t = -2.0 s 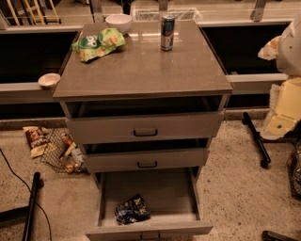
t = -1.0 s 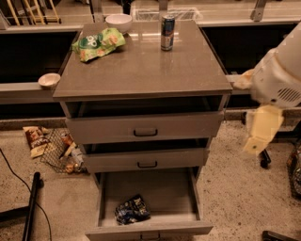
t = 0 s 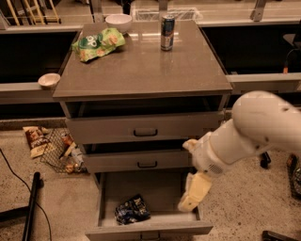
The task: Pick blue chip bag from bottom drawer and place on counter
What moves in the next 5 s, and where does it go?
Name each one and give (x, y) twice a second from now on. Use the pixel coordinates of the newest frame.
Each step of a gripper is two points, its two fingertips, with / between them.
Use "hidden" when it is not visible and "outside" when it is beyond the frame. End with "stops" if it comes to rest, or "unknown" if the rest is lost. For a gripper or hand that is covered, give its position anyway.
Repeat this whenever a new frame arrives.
robot gripper: (183, 145)/(181, 209) (170, 156)/(162, 214) (166, 158)/(157, 215) (159, 171)/(149, 222) (151, 178)/(142, 225) (145, 186)/(136, 228) (141, 193)/(132, 231) (140, 192)/(131, 230) (134, 194)/(127, 229) (129, 195)/(123, 228) (130, 189)/(121, 221)

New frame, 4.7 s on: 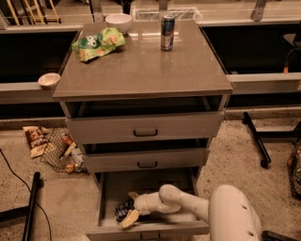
blue chip bag: (132, 210) (132, 210) (132, 210) (132, 210) (132, 210) (132, 210) (133, 210) (134, 209) (138, 209) (138, 208) (140, 203)
robot gripper: (128, 193)/(121, 226) (130, 187)/(121, 218) (130, 185)/(121, 216) (129, 187)/(121, 217) (129, 189)/(122, 220) (127, 196)/(122, 217) (126, 200)/(123, 212) (129, 201)/(126, 208) (134, 201)/(131, 208) (134, 199)/(132, 206) (135, 193)/(133, 201)

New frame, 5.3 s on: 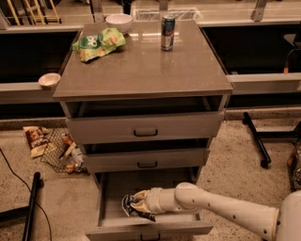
blue chip bag: (138, 206) (139, 203) (141, 197) (141, 188) (140, 178) (143, 158) (147, 128) (149, 107) (150, 104) (150, 97) (148, 80)
robot gripper: (134, 196)/(131, 205) (135, 194)/(132, 202) (136, 188)/(134, 196) (135, 179)/(133, 188) (134, 170)/(132, 179) (137, 150)/(135, 160) (140, 119)/(139, 130) (141, 96)/(140, 107) (141, 93)/(141, 104) (140, 84)/(141, 95) (138, 64)/(140, 76)

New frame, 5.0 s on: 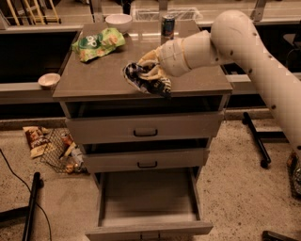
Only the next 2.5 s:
blue chip bag: (148, 80) (150, 75) (152, 70) (154, 66) (156, 66) (157, 65)
robot gripper: (138, 64)/(140, 76) (140, 59)/(141, 70) (141, 54)/(143, 65) (143, 50)/(144, 61) (145, 49)/(146, 60) (146, 48)/(148, 59)

